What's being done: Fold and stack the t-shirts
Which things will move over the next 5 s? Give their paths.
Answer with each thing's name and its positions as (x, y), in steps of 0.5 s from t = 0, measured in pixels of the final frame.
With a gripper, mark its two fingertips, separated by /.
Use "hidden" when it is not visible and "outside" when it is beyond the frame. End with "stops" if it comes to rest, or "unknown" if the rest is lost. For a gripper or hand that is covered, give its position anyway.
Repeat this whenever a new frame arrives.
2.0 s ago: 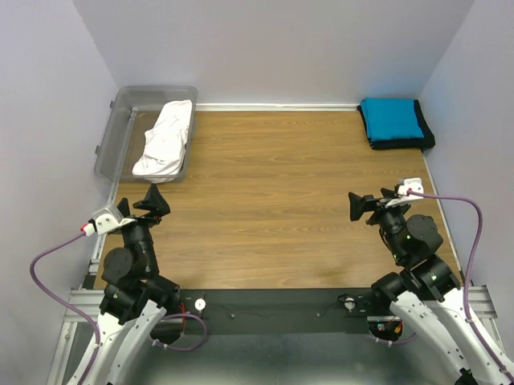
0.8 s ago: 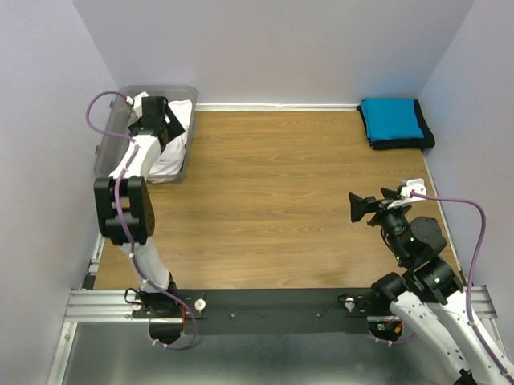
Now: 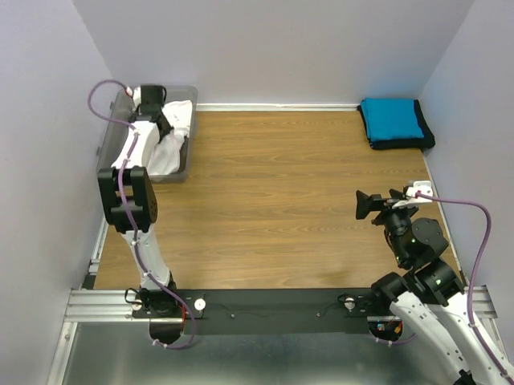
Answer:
white t-shirt: (165, 140) (243, 68) (292, 183) (292, 192) (292, 202) (283, 201) (278, 194) (283, 189) (282, 186) (285, 186) (294, 190)
robot's left gripper: (161, 132)/(161, 132) (233, 19)/(233, 19) (252, 118)/(272, 119) (246, 187)/(266, 188) (254, 235)/(272, 237) (252, 224)/(252, 224) (233, 147)/(233, 147) (239, 144)/(257, 148) (259, 192)/(268, 194) (259, 206)/(265, 207) (247, 203)/(252, 204)
robot's right gripper: (359, 190)/(388, 189) (358, 190)/(388, 189) (370, 182)/(400, 182) (322, 185)/(345, 183) (308, 215)/(319, 213) (322, 215)/(322, 215) (321, 219)/(321, 219) (313, 209)/(322, 210) (314, 172)/(325, 174) (308, 175)/(308, 175) (355, 179)/(355, 179)

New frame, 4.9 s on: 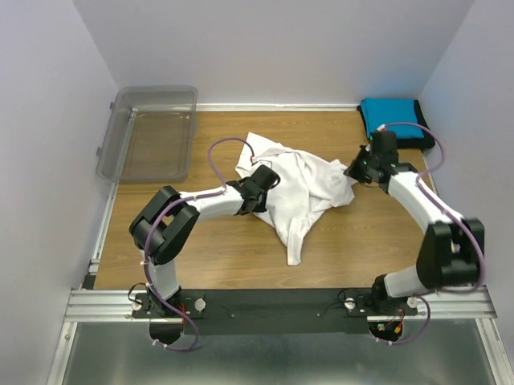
white t-shirt: (294, 188) (293, 196) (287, 193) (281, 189) (279, 189) (281, 189) (294, 185) (292, 191) stops
robot's left gripper: (254, 205)/(259, 206) (227, 201)/(231, 201) (212, 204)/(217, 204) (209, 192)/(225, 193) (252, 194)/(265, 198) (249, 212)/(261, 216) (245, 223)/(256, 227) (244, 228)/(257, 232) (230, 197)/(243, 196) (233, 191)/(242, 191) (227, 188)/(231, 188)
robot's right gripper: (345, 174)/(345, 174) (365, 196)/(365, 196) (367, 170)/(367, 170) (347, 177)/(361, 183) (346, 194)/(360, 200) (354, 194)/(354, 194) (379, 118)/(379, 118) (352, 131)/(366, 138) (379, 187)/(389, 194) (370, 192)/(379, 201) (373, 196)/(373, 196)

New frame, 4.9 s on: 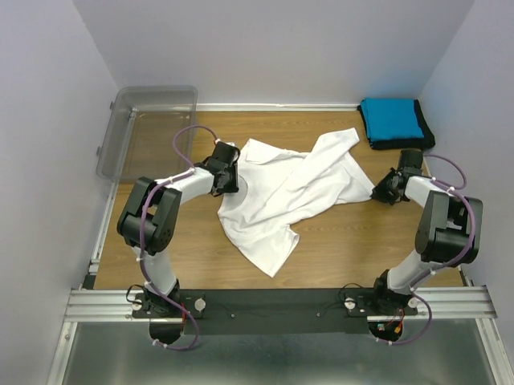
white t-shirt: (290, 192) (291, 192) (292, 194) (292, 195) (291, 195) (290, 196) (289, 196) (289, 196) (287, 204) (285, 210) (285, 210)
robot's left gripper: (230, 189)/(235, 189) (222, 185)/(226, 185) (225, 176)/(238, 175) (237, 178)/(247, 178) (232, 175)/(241, 174) (226, 171)/(237, 170) (229, 147)/(244, 145) (195, 159)/(212, 155) (190, 171)/(207, 166) (194, 181)/(211, 177) (210, 193)/(226, 191)
robot's right gripper: (372, 196)/(372, 196) (390, 187)/(390, 187) (380, 194)/(389, 202) (365, 195)/(372, 202) (362, 209)/(368, 217) (363, 220)/(372, 234) (303, 218)/(311, 219) (246, 243)/(250, 240) (229, 275)/(232, 271) (236, 239)/(246, 231) (324, 176)/(336, 178)

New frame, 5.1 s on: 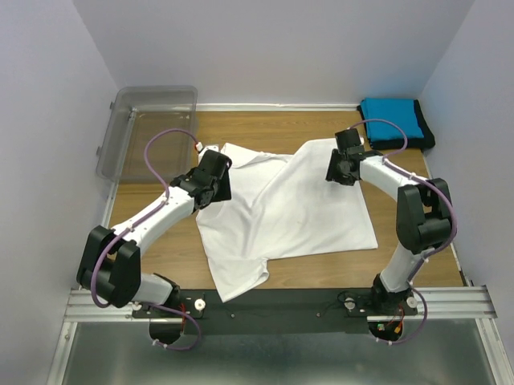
white t-shirt: (285, 210) (288, 213) (294, 212) stops
robot's left gripper: (210, 195)/(226, 193) (209, 203)/(225, 202) (224, 168)/(239, 166) (228, 147)/(236, 146) (228, 157)/(234, 156) (230, 157)/(234, 156) (230, 157)/(235, 156) (231, 158)/(237, 157) (233, 159)/(236, 158) (234, 159)/(234, 159) (229, 149)/(229, 149)
robot's right gripper: (329, 180)/(340, 182) (341, 190)/(352, 193) (354, 170)/(365, 174) (344, 148)/(354, 152) (342, 147)/(352, 151) (342, 146)/(352, 150) (343, 147)/(352, 151) (342, 147)/(352, 152) (343, 147)/(353, 151) (343, 147)/(353, 152) (351, 141)/(361, 145)

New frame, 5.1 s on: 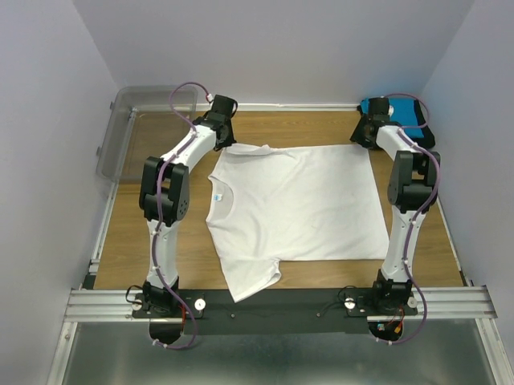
white t-shirt: (295, 212) (291, 210) (291, 210) (291, 210) (291, 209) (291, 210) (291, 214) (291, 217) (292, 221) (293, 222) (294, 224)
robot's left gripper: (226, 145)/(226, 145) (215, 143)/(215, 143) (215, 142)/(215, 142) (216, 141)/(216, 141) (215, 131)/(215, 131) (213, 133)/(213, 133) (210, 145)/(210, 145) (209, 157)/(209, 157) (212, 175)/(212, 175) (221, 204)/(221, 204) (222, 214)/(222, 214)
robot's right gripper: (352, 141)/(362, 146) (352, 135)/(361, 139) (348, 137)/(357, 141) (349, 139)/(351, 140) (351, 140)/(351, 140) (358, 136)/(358, 136) (361, 143)/(361, 143) (364, 153)/(364, 153) (369, 160)/(369, 160) (369, 171)/(369, 171) (369, 178)/(369, 178)

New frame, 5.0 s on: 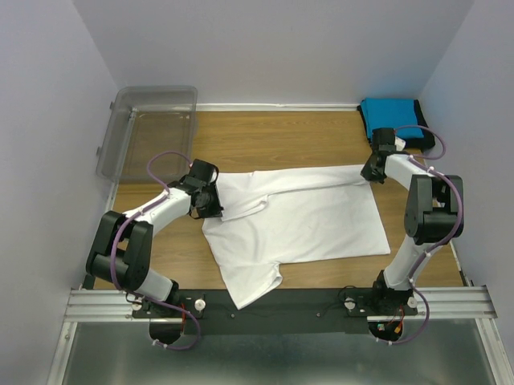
white t-shirt: (294, 225) (294, 225) (294, 225) (294, 225) (294, 225) (294, 225) (298, 217) (298, 210) (298, 204) stops
robot's left gripper: (222, 214)/(222, 214) (212, 199)/(227, 194) (218, 183)/(223, 181) (217, 186)/(222, 185) (216, 180)/(221, 178) (218, 176)/(219, 175) (216, 173)/(217, 172) (218, 153)/(222, 152) (207, 144)/(224, 140) (204, 219)/(223, 218) (202, 224)/(223, 222)
robot's right gripper: (369, 179)/(369, 179) (366, 167)/(379, 174) (349, 165)/(358, 169) (349, 186)/(356, 190) (358, 172)/(365, 176) (351, 167)/(356, 171) (363, 160)/(367, 165) (361, 151)/(366, 155) (366, 140)/(379, 148) (370, 213)/(388, 223) (377, 228)/(391, 239)

